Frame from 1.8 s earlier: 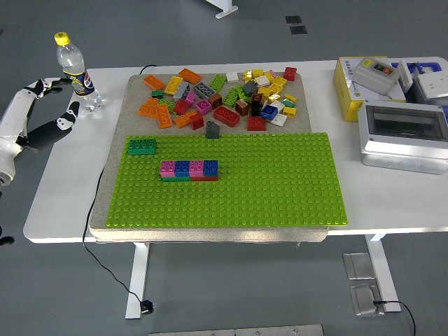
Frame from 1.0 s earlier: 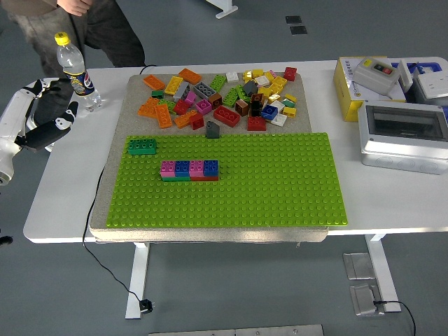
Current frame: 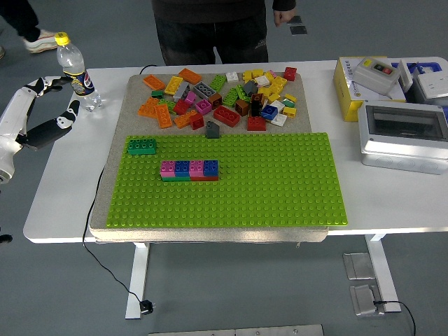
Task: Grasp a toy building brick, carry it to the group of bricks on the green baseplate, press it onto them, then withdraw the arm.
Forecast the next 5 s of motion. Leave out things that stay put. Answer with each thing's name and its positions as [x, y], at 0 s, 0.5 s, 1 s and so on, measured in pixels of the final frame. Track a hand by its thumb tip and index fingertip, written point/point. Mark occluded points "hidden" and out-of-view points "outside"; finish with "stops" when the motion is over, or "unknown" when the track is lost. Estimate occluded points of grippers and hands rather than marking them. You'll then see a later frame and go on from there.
light gray 2x4 brick: [181, 91] [181, 91] [181, 91] [181, 91] [181, 91] [181, 91] [181, 91] [181, 91] [182, 91] [181, 83] [238, 39]
left robot hand: [77, 101]/[71, 79] [80, 102]/[74, 81] [79, 101]/[73, 80] [79, 101]/[74, 80] [82, 102]/[78, 81] [113, 107]/[109, 85] [148, 126]/[145, 106] [155, 143]/[154, 123] [150, 149]/[148, 130] [144, 155]/[143, 134] [140, 158]/[138, 137]
human hand on the left: outside outside outside outside outside outside outside [188, 57]/[178, 64] [189, 75]/[177, 80] [187, 77]/[174, 82] [237, 32]/[235, 43]
human hand on the right: [277, 25]/[283, 21] [318, 39]/[324, 32] [304, 34]/[310, 29] [299, 34]/[304, 30] [298, 35]/[304, 31] [299, 36]/[304, 32] [300, 36]/[305, 32] [294, 36]/[299, 32] [289, 30]/[295, 26] [293, 29]/[298, 24] [300, 24]/[305, 18]

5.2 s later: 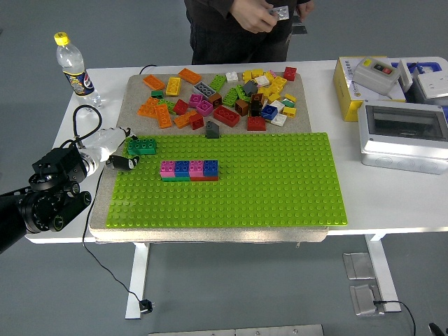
dark green 2x4 brick: [142, 146] [144, 147] [143, 143] [136, 141] [171, 147] [216, 151] [208, 156] [206, 156] [203, 158] stops
light gray 2x4 brick: [277, 13] [281, 10] [209, 43] [144, 89] [129, 116] hidden hidden hidden hidden hidden hidden
left robot hand: [138, 158]/[137, 139] [138, 157]/[137, 140] [137, 152]/[135, 135] [130, 151]/[128, 134] [163, 156]/[165, 138] [207, 160]/[211, 142] [199, 163]/[202, 146] [197, 164]/[199, 147] [194, 167]/[196, 150] stops
human hand on the left: [272, 7]/[276, 22] [278, 7]/[281, 19] [212, 38]/[207, 52] [149, 81]/[139, 96] [132, 114]/[123, 129] [140, 136]/[123, 149] [140, 129]/[126, 141] [149, 100]/[135, 106] outside [61, 17]/[72, 18] outside
human hand on the right: [302, 20]/[307, 14] outside [326, 16]/[331, 9] [288, 16]/[293, 9] [248, 11]/[253, 5] [242, 13]/[246, 9] [248, 17]/[253, 11] [253, 23]/[259, 17] [256, 35]/[262, 32] outside outside

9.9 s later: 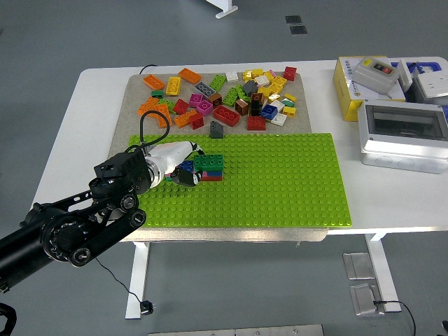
left robot hand: [200, 172]/[203, 154] [201, 172]/[204, 154] [206, 176]/[203, 152] [208, 165]/[202, 138] [220, 165]/[211, 143] [222, 169]/[211, 150] [218, 171]/[207, 154] [218, 172]/[207, 156] [218, 173]/[207, 157] [220, 177]/[208, 161] [219, 178]/[209, 162]

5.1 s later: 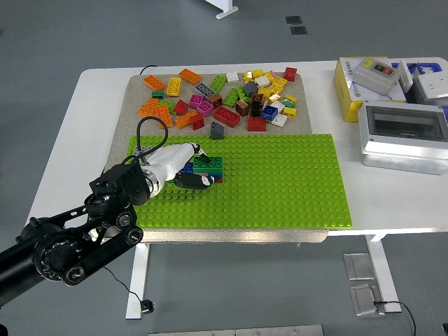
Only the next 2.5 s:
left robot hand: [218, 178]/[209, 162] [218, 179]/[209, 163] [223, 165]/[211, 149] [240, 148]/[232, 125] [238, 146]/[233, 119] [208, 142]/[204, 114]

